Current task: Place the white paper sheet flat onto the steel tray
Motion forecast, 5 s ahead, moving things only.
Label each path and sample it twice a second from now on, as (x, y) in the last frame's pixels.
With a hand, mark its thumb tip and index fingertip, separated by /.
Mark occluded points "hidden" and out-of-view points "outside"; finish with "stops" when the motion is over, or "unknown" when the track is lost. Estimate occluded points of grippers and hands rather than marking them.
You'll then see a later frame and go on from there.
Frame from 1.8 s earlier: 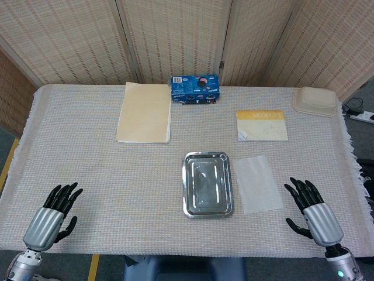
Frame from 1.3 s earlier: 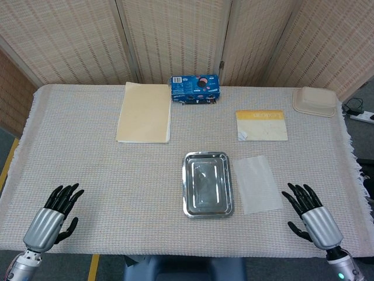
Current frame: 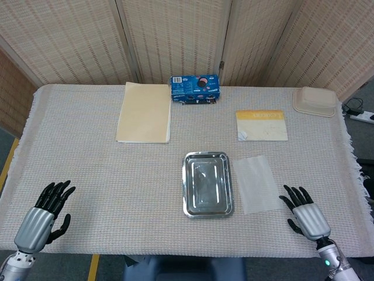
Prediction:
white paper sheet: (257, 184) (257, 184) (257, 184) (259, 184) (257, 185) (255, 181) (249, 181) (235, 175) (217, 168) (209, 171) (205, 178)
left robot hand: (69, 215)/(75, 187) (70, 215)/(77, 188) (67, 217)/(74, 188) (65, 215)/(71, 187) (65, 215)/(71, 187) (66, 215)/(72, 188) (65, 214)/(72, 187) (63, 212)/(69, 184) (62, 211)/(67, 183) (63, 212)/(68, 184) (64, 213)/(70, 185)
right robot hand: (289, 220)/(280, 197) (285, 218)/(276, 197) (278, 214)/(271, 198) (276, 211)/(270, 197) (274, 207)/(273, 201) (273, 200)/(273, 196) (267, 184)/(267, 179) (249, 162)/(249, 157) (235, 163)/(235, 158) (231, 182)/(229, 176) (225, 198)/(223, 189)

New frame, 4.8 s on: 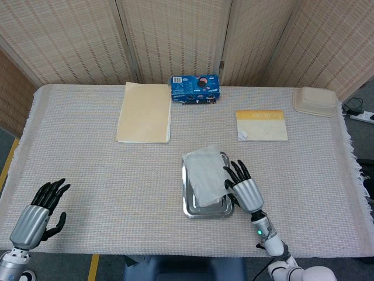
white paper sheet: (207, 176) (202, 181) (201, 184) (201, 186) (201, 187) (201, 187) (201, 187) (201, 187) (202, 187) (206, 184) (206, 184)
left robot hand: (64, 212)/(70, 185) (64, 214)/(70, 186) (64, 214)/(70, 186) (65, 214)/(70, 186) (67, 216)/(71, 186) (70, 218)/(72, 187) (71, 220)/(72, 187) (69, 219)/(68, 186) (67, 217)/(65, 184) stops
right robot hand: (229, 194)/(227, 188) (220, 203)/(218, 190) (218, 208)/(209, 182) (218, 212)/(205, 186) (216, 215)/(201, 185) (214, 210)/(197, 179) (212, 200)/(197, 174) (212, 193)/(199, 176) (208, 189)/(196, 174) (214, 187)/(203, 172) (217, 185)/(205, 168)

